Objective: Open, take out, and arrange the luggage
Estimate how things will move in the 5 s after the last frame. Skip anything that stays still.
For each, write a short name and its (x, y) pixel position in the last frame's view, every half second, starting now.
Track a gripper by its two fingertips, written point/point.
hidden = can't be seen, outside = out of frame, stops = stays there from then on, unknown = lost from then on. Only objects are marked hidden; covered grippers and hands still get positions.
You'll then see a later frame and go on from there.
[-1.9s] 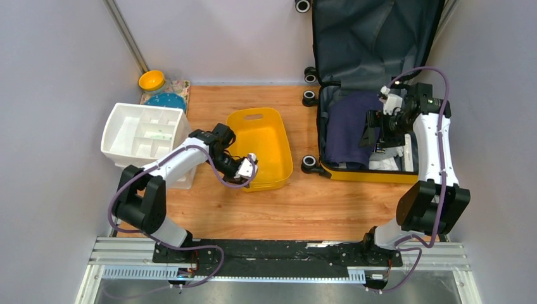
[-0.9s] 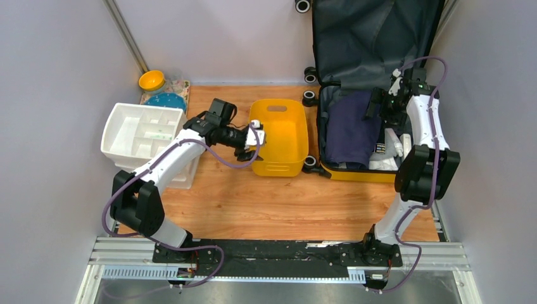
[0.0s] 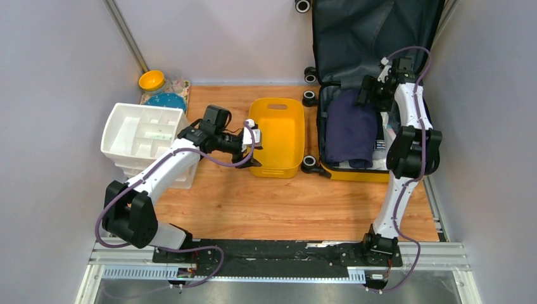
navy blue garment: (352, 128) (349, 127) (347, 128) (343, 135) (340, 145) (336, 155) (332, 157) (331, 157) (316, 127) (287, 97) (269, 108)
robot's left gripper: (262, 150)/(262, 166) (267, 137)/(269, 152) (283, 104)/(287, 123) (309, 108)/(308, 131) (315, 134)/(310, 157) (316, 144)/(312, 165) (314, 156)/(314, 157) (312, 153)/(311, 156) (313, 129)/(313, 132) (272, 90)/(273, 94) (268, 133)/(268, 137)
robot's right gripper: (355, 105)/(371, 110) (354, 102)/(356, 102) (348, 106)/(349, 105) (337, 129)/(338, 127) (328, 154)/(328, 151) (326, 163)/(325, 160) (345, 168)/(349, 150) (369, 176)/(375, 161) (370, 121)/(370, 120) (312, 54)/(312, 53) (282, 93)/(282, 92)

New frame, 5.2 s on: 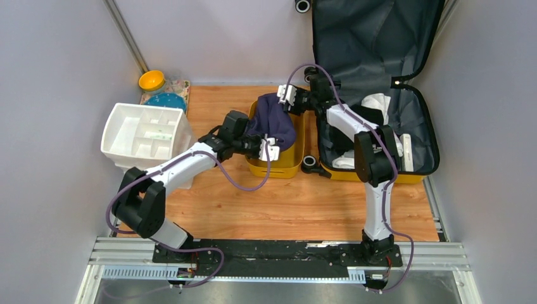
navy blue garment: (273, 123) (279, 129) stops
robot's left gripper: (275, 148)/(275, 152) (281, 155)/(280, 165) (284, 116)/(288, 135) (284, 125)/(288, 140) (287, 123)/(292, 137) (306, 113)/(312, 127) (340, 124)/(351, 132) (343, 122)/(356, 128) (347, 128)/(360, 135) (360, 131)/(360, 131) (350, 116)/(350, 116)
robot's right gripper: (286, 107)/(288, 95) (304, 87)/(310, 69) (361, 85)/(375, 76) (372, 132)/(386, 131) (365, 133)/(381, 138) (369, 129)/(370, 129) (384, 140)/(384, 141) (383, 145)/(384, 145) (382, 148)/(383, 148) (383, 147)/(383, 147) (381, 129)/(381, 129)

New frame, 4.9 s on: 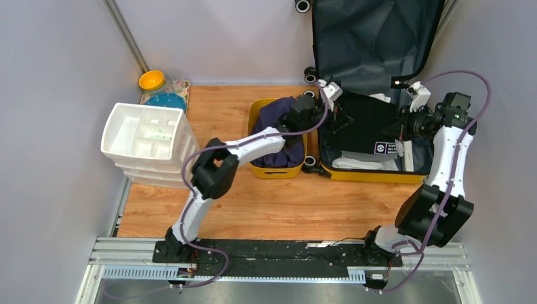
black garment with white logo: (364, 124) (316, 118) (281, 129) (275, 132) stops
robot's left gripper: (352, 118)/(352, 118) (299, 115)/(299, 115) (265, 130)/(266, 130) (248, 106)/(262, 114) (258, 105)/(268, 117) (271, 116)/(278, 129) (272, 114)/(279, 128) (273, 118)/(280, 130) (281, 116)/(286, 129) (289, 114)/(294, 127) (292, 113)/(297, 127)
robot's right gripper: (382, 131)/(382, 131) (330, 123)/(330, 123) (291, 135)/(292, 134) (313, 113)/(328, 109) (363, 131)/(380, 127) (381, 127)/(394, 128) (385, 144)/(399, 147) (378, 154)/(391, 159) (383, 144)/(384, 144) (380, 154)/(395, 162) (383, 152)/(389, 155)

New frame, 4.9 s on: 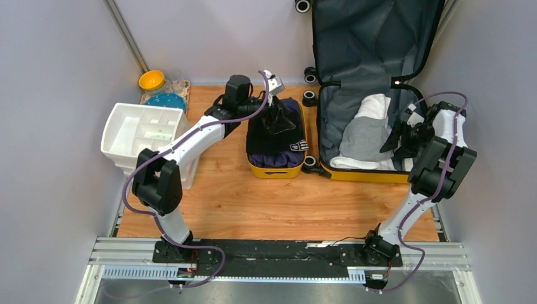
grey cloth: (367, 139) (363, 136) (357, 131) (355, 128) (341, 109) (290, 125) (276, 130) stops
white towel: (366, 138) (366, 138) (366, 138) (366, 138) (366, 138) (366, 138) (366, 138) (366, 138) (366, 138) (365, 136) (357, 113)
robot's left gripper: (290, 113)/(296, 127) (316, 113)/(321, 131) (349, 129)/(355, 146) (352, 124)/(352, 124) (340, 106)/(340, 107) (273, 129)/(273, 129) (257, 121)/(273, 123) (251, 107)/(267, 115) (253, 110)/(268, 120) (251, 112)/(266, 122) (254, 101)/(269, 112)
robot's right gripper: (382, 151)/(391, 157) (380, 139)/(380, 139) (364, 129)/(364, 129) (360, 124)/(360, 125) (365, 90)/(374, 97) (365, 93)/(374, 100) (371, 109)/(387, 115) (369, 123)/(387, 128) (371, 107)/(390, 113) (369, 111)/(373, 112) (364, 84)/(365, 85)

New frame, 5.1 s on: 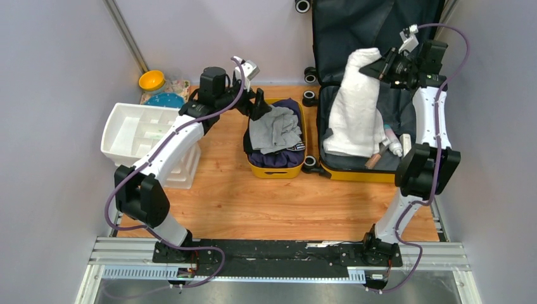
white towel: (355, 107) (339, 92) (307, 104) (298, 105) (290, 106) (276, 125) (276, 126) (276, 128) stops
robot's left gripper: (257, 96)/(271, 108) (261, 89)/(274, 103) (261, 121)/(266, 137) (274, 143)/(276, 155) (273, 143)/(273, 143) (262, 138)/(262, 138) (268, 129)/(268, 129) (264, 145)/(264, 145) (260, 144)/(260, 144) (246, 141)/(254, 144) (259, 115)/(262, 133)
robot's right gripper: (361, 70)/(362, 71) (338, 53)/(339, 53) (307, 62)/(308, 61) (293, 69)/(293, 68) (283, 59)/(289, 54) (293, 102)/(309, 102) (299, 123)/(312, 115) (293, 134)/(305, 132) (301, 134)/(302, 134) (301, 151)/(303, 150) (312, 128)/(325, 126)

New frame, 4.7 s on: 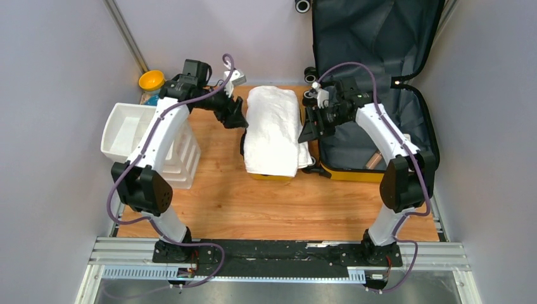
yellow plastic basket: (274, 139) (274, 139) (261, 129) (248, 120) (248, 125) (249, 126) (247, 122) (241, 112) (233, 102) stops
black garment with white logo: (270, 134) (270, 134) (258, 124) (246, 115) (246, 120) (248, 121) (248, 121) hidden hidden hidden hidden
white towel: (274, 132) (276, 132) (262, 119) (246, 107) (247, 112) (248, 114) (243, 109) (234, 100) (225, 92) stops
robot's left gripper: (241, 114)/(249, 126) (275, 126)/(276, 144) (268, 127)/(273, 141) (236, 107)/(248, 114) (257, 110)/(273, 118) (274, 123)/(279, 139) (272, 141)/(275, 152) (282, 127)/(282, 127) (265, 85)/(277, 89) (244, 101)/(257, 107) (234, 130)/(246, 130)
robot's right gripper: (300, 141)/(310, 139) (321, 124)/(335, 123) (324, 128)/(338, 127) (325, 127)/(339, 125) (329, 122)/(343, 121) (360, 102)/(378, 102) (366, 104)/(384, 107) (366, 105)/(384, 108) (364, 110)/(382, 113) (362, 110)/(378, 113) (368, 110)/(390, 114)

